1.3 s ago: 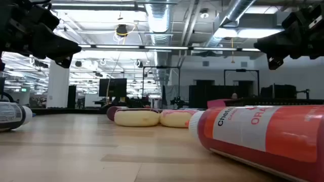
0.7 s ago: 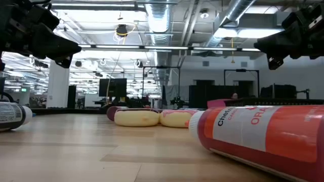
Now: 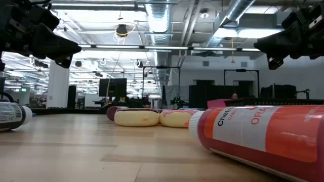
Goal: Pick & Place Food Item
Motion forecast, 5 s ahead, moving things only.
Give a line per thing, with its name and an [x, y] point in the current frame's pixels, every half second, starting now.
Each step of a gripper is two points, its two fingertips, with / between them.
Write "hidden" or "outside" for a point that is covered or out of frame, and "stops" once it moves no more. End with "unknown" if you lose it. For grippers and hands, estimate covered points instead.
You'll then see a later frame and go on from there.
black bottle with white cap: [9, 116] [9, 116] [9, 116] [9, 116] [9, 116] [9, 116] [9, 116] [9, 116] [9, 116] [6, 116] [83, 76]
robot's left gripper: [82, 52]/[80, 50] [89, 29]/[87, 26] [87, 16]/[86, 12] [83, 9]/[81, 4] [107, 18]/[107, 13] [107, 31]/[108, 28] [20, 56]/[37, 46] [28, 96]/[57, 87] [23, 123]/[50, 118] [21, 133]/[43, 132] [98, 92]/[101, 91]
robot's right gripper: [257, 42]/[254, 45] [257, 42]/[254, 45] [257, 43]/[254, 46] [257, 20]/[254, 26] [261, 4]/[258, 10] outside outside outside outside outside outside

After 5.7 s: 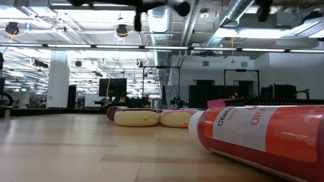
robot's left gripper: [168, 0]/outside outside outside outside outside outside outside outside outside outside outside

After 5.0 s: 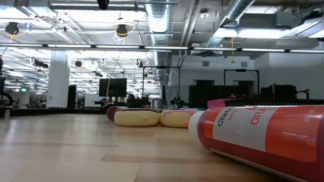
orange food coloring bottle: [266, 138] [266, 138] [266, 138] [266, 138] [266, 137] [270, 137] [273, 137] [205, 79] [190, 32] hidden hidden
robot's right gripper: outside outside/[196, 2] [166, 43]/[194, 67] [188, 81]/[238, 103] [178, 140]/[229, 154] [204, 159]/[244, 166] [210, 158]/[235, 162] [155, 80]/[168, 84] [191, 12]/[201, 16] outside outside

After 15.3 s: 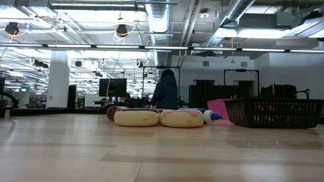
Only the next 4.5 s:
robot's left gripper: outside [109, 61]/[117, 53] [111, 94]/[124, 91] [111, 109]/[124, 107] [110, 115]/[118, 115] [109, 93]/[113, 89] [103, 4]/outside outside outside outside

